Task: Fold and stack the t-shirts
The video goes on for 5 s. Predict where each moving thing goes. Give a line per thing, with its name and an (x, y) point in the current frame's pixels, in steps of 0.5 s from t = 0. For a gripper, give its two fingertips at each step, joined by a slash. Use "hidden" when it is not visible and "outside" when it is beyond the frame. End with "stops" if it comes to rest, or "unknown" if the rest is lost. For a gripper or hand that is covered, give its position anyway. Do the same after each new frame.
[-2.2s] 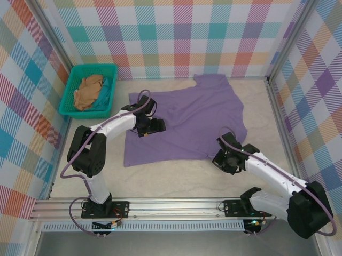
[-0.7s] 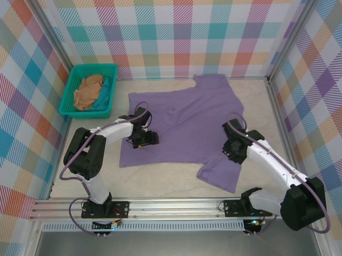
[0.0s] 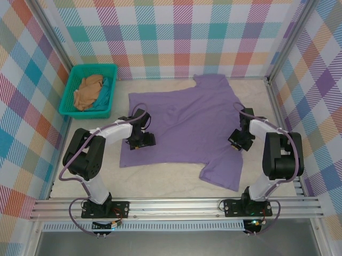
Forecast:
purple t-shirt: (191, 131) (193, 132) (193, 132) (192, 132) (193, 126) (193, 122) (193, 122) (193, 122) (195, 131) (195, 134) (196, 134)
robot's left gripper: (138, 147)/(151, 145) (139, 150)/(152, 147) (135, 143)/(146, 141) (136, 157)/(142, 156) (133, 146)/(139, 144) (133, 135)/(140, 134) (136, 108)/(142, 107) (139, 112)/(144, 110) (138, 123)/(143, 121) (140, 126)/(145, 125) (134, 100)/(142, 98)
robot's right gripper: (235, 147)/(235, 147) (245, 153)/(245, 153) (241, 148)/(242, 148) (234, 157)/(234, 157) (234, 142)/(234, 142) (233, 133)/(233, 133) (229, 98)/(229, 99) (225, 106)/(225, 106) (231, 121)/(231, 121) (233, 125)/(233, 126) (235, 117)/(236, 117)

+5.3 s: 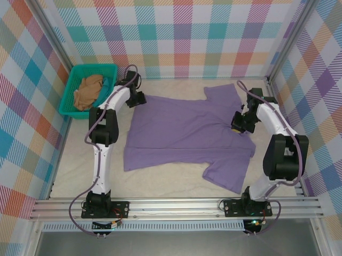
purple t-shirt: (196, 134) (196, 134) (196, 134) (196, 134) (196, 135) (196, 135) (196, 136) (196, 138) (195, 140) stops
robot's left gripper: (136, 105)/(143, 103) (136, 97)/(143, 95) (138, 100)/(143, 100) (140, 103)/(140, 103) (139, 111)/(139, 111) (141, 110)/(141, 110) (140, 109)/(140, 109) (138, 118)/(138, 118) stops
robot's right gripper: (234, 130)/(234, 130) (232, 142)/(233, 142) (233, 144)/(233, 144) (232, 144)/(232, 144) (236, 118)/(239, 119) (238, 105)/(244, 108) (240, 114)/(243, 115) (235, 123)/(235, 123) (219, 129)/(219, 129) (221, 127)/(226, 129) (238, 112)/(243, 114)

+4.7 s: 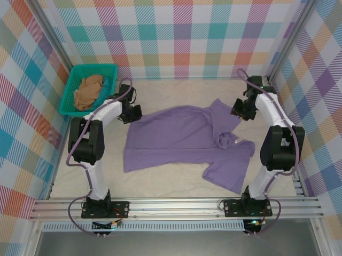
purple t-shirt: (194, 141) (194, 141) (194, 141) (194, 141) (188, 133) (190, 126) (189, 156) (186, 162) (182, 144) (182, 130) (184, 112)
robot's left gripper: (138, 119)/(138, 119) (139, 118)/(139, 118) (139, 118)/(139, 118) (139, 118)/(139, 118) (131, 90)/(131, 90) (100, 82)/(100, 82) (43, 128)/(43, 128) (34, 111)/(34, 111) (99, 74)/(99, 74) (135, 88)/(135, 88) (130, 73)/(130, 73)
robot's right gripper: (233, 115)/(238, 117) (239, 116)/(245, 118) (241, 117)/(247, 120) (244, 118)/(244, 118) (246, 99)/(246, 99) (274, 75)/(274, 75) (311, 131)/(311, 131) outside (228, 26)/(228, 26) (227, 64)/(228, 64) (236, 57)/(236, 58)

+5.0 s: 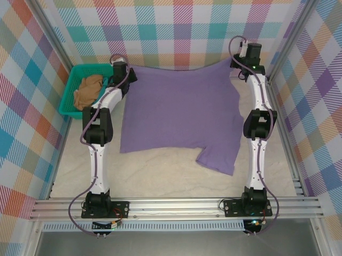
purple t-shirt: (184, 112) (184, 116) (184, 120) (185, 122) stops
robot's left gripper: (130, 73)/(130, 73) (133, 83)/(133, 83) (129, 85)/(129, 85) (128, 96)/(128, 96) (124, 106)/(130, 103) (122, 96)/(133, 91) (112, 82)/(128, 76) (111, 105)/(128, 99) (113, 109)/(131, 103) stops
robot's right gripper: (235, 58)/(236, 58) (233, 63)/(233, 63) (232, 81)/(232, 81) (231, 94)/(231, 94) (225, 117)/(226, 118) (219, 128)/(225, 131) (219, 99)/(225, 101) (214, 99)/(219, 102) (212, 98)/(216, 101) (213, 101)/(213, 101) (212, 102)/(213, 102)

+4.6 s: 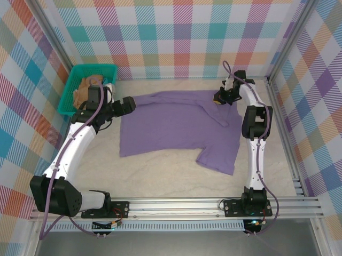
robot's left gripper: (114, 109)/(132, 104) (113, 110)/(131, 104) (114, 112)/(132, 107) (114, 113)/(132, 108) (113, 113)/(131, 108) (127, 129)/(135, 126) (130, 144)/(138, 141) (130, 143)/(138, 139) (123, 152)/(131, 148) (123, 161)/(130, 156) (125, 159)/(127, 158)
robot's right gripper: (213, 101)/(213, 101) (212, 102)/(212, 102) (201, 116)/(201, 116) (193, 120)/(194, 121) (190, 118)/(194, 121) (228, 129)/(232, 132) (231, 137)/(233, 139) (238, 137)/(240, 139) (236, 130)/(241, 133) (235, 128)/(240, 131) (235, 127)/(240, 130)

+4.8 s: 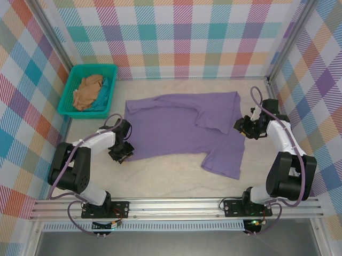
purple t-shirt: (188, 128) (188, 128) (188, 128) (188, 128) (188, 128) (188, 128) (188, 128) (188, 128) (191, 132) (196, 140) (195, 139)
robot's left gripper: (124, 161)/(128, 158) (125, 158)/(125, 158) (125, 148)/(125, 148) (127, 148)/(127, 148) (127, 148)/(127, 148) (127, 148)/(127, 148) (127, 148)/(127, 148) (128, 148)/(128, 148) (129, 149)/(129, 149) (125, 152)/(125, 152) (123, 155)/(123, 155)
robot's right gripper: (235, 128)/(240, 131) (236, 115)/(241, 117) (231, 100)/(241, 95) (227, 160)/(229, 149) (237, 181)/(236, 170) (234, 184)/(233, 173) (234, 182)/(233, 174) (232, 172)/(232, 172) (241, 164)/(241, 164) (254, 177)/(254, 177) (254, 163)/(254, 163)

